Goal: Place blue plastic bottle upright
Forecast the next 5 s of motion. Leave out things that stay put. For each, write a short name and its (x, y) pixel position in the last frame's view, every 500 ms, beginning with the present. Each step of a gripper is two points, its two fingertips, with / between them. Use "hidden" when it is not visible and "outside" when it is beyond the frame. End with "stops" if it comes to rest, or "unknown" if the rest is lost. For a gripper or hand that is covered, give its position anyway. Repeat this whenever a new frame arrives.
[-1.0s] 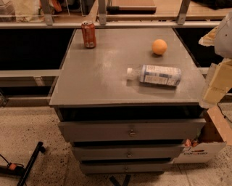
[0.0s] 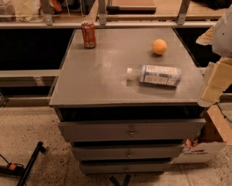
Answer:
clear plastic bottle with blue label: (156, 75) (156, 75) (156, 75) (156, 75) (156, 75) (156, 75) (156, 75) (156, 75) (157, 73) (161, 70) (168, 63)
robot gripper: (203, 104)/(197, 42) (186, 97)/(180, 46) (170, 94)/(167, 51) (166, 91)/(160, 51) (163, 91)/(153, 53) (157, 93)/(151, 58) (152, 93)/(149, 62) (150, 87)/(149, 67) (150, 82)/(151, 66) (154, 77)/(154, 62) (159, 70)/(158, 56)

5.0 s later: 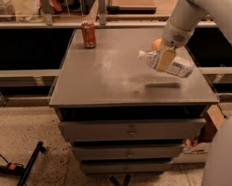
clear plastic bottle with blue label: (168, 63) (171, 57) (169, 52) (166, 48) (165, 48) (161, 48) (158, 48) (157, 50) (158, 55) (160, 58) (161, 59)
robot gripper: (159, 70)/(158, 56) (161, 63)/(161, 49) (160, 57)/(160, 44) (157, 53)/(158, 41) (156, 52)/(157, 40) (154, 51)/(155, 39) (152, 50)/(153, 39) (151, 51)/(152, 41) (153, 57)/(153, 46) (155, 61)/(156, 49) (156, 63)/(157, 50)

